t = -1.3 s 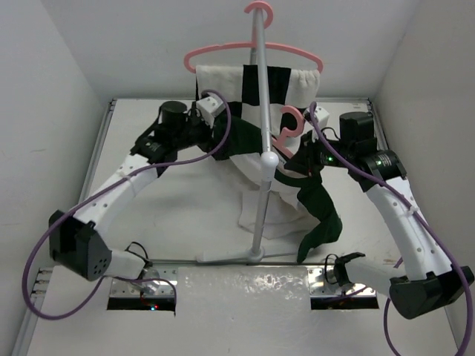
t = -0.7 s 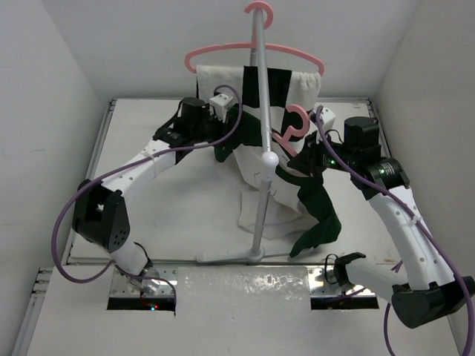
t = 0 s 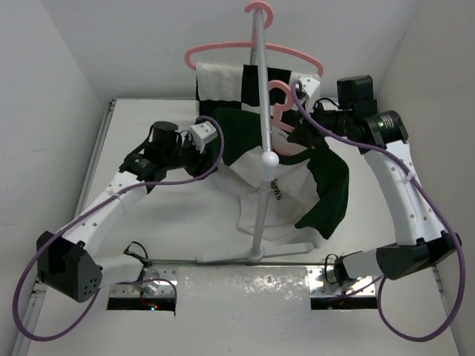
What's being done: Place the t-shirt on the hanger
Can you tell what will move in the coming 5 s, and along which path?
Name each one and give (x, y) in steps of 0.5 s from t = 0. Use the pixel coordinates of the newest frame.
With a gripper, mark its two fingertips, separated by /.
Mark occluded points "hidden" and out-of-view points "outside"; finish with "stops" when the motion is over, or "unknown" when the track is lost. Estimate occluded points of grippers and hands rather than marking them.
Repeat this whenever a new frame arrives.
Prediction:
green and white t-shirt: (276, 174) (272, 165) (270, 160) (266, 157) (262, 154) (258, 151) (255, 148) (254, 145) (258, 142) (252, 142) (248, 142)
pink plastic hanger: (278, 129) (279, 121) (279, 113) (275, 108) (272, 103) (268, 98) (264, 93) (264, 91) (267, 89) (264, 89) (262, 90)
robot's left gripper: (208, 157)/(217, 167) (190, 116)/(206, 132) (184, 111)/(201, 126) (181, 114)/(198, 129) (168, 94)/(192, 121) (175, 89)/(191, 114) (188, 126)/(188, 127) (177, 135)/(178, 136) (171, 135)/(171, 137) stops
robot's right gripper: (288, 138)/(289, 137) (293, 128)/(294, 127) (298, 105)/(298, 103) (269, 102)/(270, 101) (263, 118)/(272, 96) (299, 104)/(317, 80) (316, 146)/(337, 130) (329, 138)/(329, 138) (349, 115)/(352, 115) (354, 125)/(371, 128) (277, 221)/(277, 220)

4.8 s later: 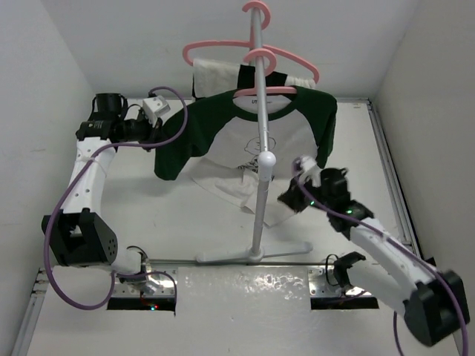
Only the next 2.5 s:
robot's left gripper: (168, 138)/(169, 139) (166, 136)/(167, 137) (164, 134)/(169, 140) (149, 143)/(170, 161) (110, 192)/(139, 199) (111, 197)/(139, 204)
robot's right gripper: (278, 197)/(278, 196) (288, 194)/(288, 194) (315, 186)/(316, 186) (322, 192)/(345, 202) (339, 193)/(358, 212) (336, 203)/(357, 220)

